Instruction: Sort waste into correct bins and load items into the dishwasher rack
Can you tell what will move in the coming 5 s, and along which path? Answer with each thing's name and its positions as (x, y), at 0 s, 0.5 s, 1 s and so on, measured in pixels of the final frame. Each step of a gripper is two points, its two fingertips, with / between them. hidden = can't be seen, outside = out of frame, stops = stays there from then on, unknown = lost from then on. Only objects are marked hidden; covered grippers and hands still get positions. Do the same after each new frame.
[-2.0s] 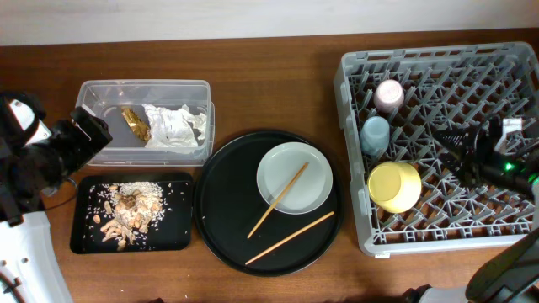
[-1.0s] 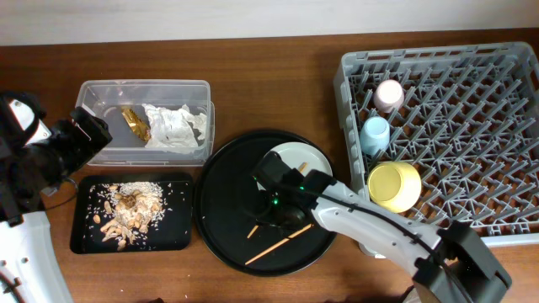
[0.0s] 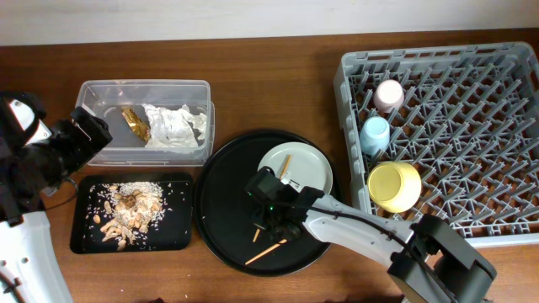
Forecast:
wooden chopstick: (271, 199) (302, 153) (446, 109) (430, 141) stops
robot's right gripper: (260, 222)/(261, 222) (297, 186)/(297, 186) (444, 148)/(445, 148) (436, 136)/(464, 133) (303, 242)/(304, 217) (294, 248)/(291, 236) (292, 248)/(288, 237) (289, 246)/(288, 245) (290, 253)/(287, 234) (288, 246)/(288, 229) (291, 240)/(291, 234)

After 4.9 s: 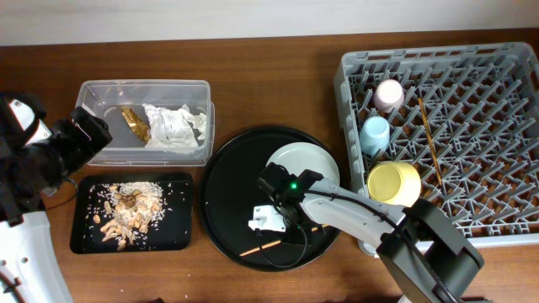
wooden chopstick: (286, 240) (281, 235) (280, 234) (269, 224) (353, 148) (433, 109) (435, 122) (428, 132) stops
robot's right gripper: (291, 241)/(291, 233) (287, 248)/(288, 233) (284, 234)/(284, 231) (281, 232)/(281, 232) (334, 115)/(334, 115) (441, 114)/(441, 114) (436, 112)/(446, 110) (331, 140)/(341, 137) (271, 175)/(285, 172) (275, 194)/(287, 192) (265, 188)/(276, 186)

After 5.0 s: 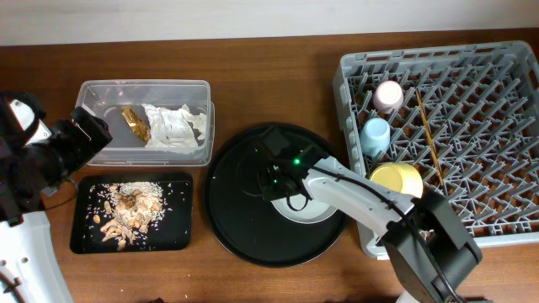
small pale grey plate: (307, 187) (307, 187) (308, 187) (310, 179) (335, 142) (430, 106) (433, 104) (430, 111) hidden hidden (430, 113)
robot's right gripper: (265, 188)/(276, 186) (269, 197)/(273, 195) (270, 200)/(276, 198) (273, 198)/(274, 198) (323, 113)/(324, 113) (455, 89)/(455, 89) (428, 101)/(428, 101) (423, 109)/(427, 108) (439, 68)/(475, 77) (326, 89)/(370, 77) (355, 70)/(411, 55)

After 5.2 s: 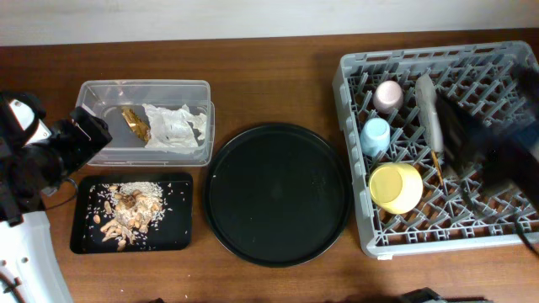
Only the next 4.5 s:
robot's left gripper: (68, 160)/(105, 124) (68, 160)/(105, 124) (68, 160)/(105, 124) (68, 160)/(105, 124) (131, 177)/(181, 166) (134, 166)/(179, 171) (133, 196)/(177, 189) (127, 195)/(174, 190) stops
robot's right gripper: (436, 97)/(516, 75) (403, 170)/(451, 168) (373, 186)/(418, 180) stops

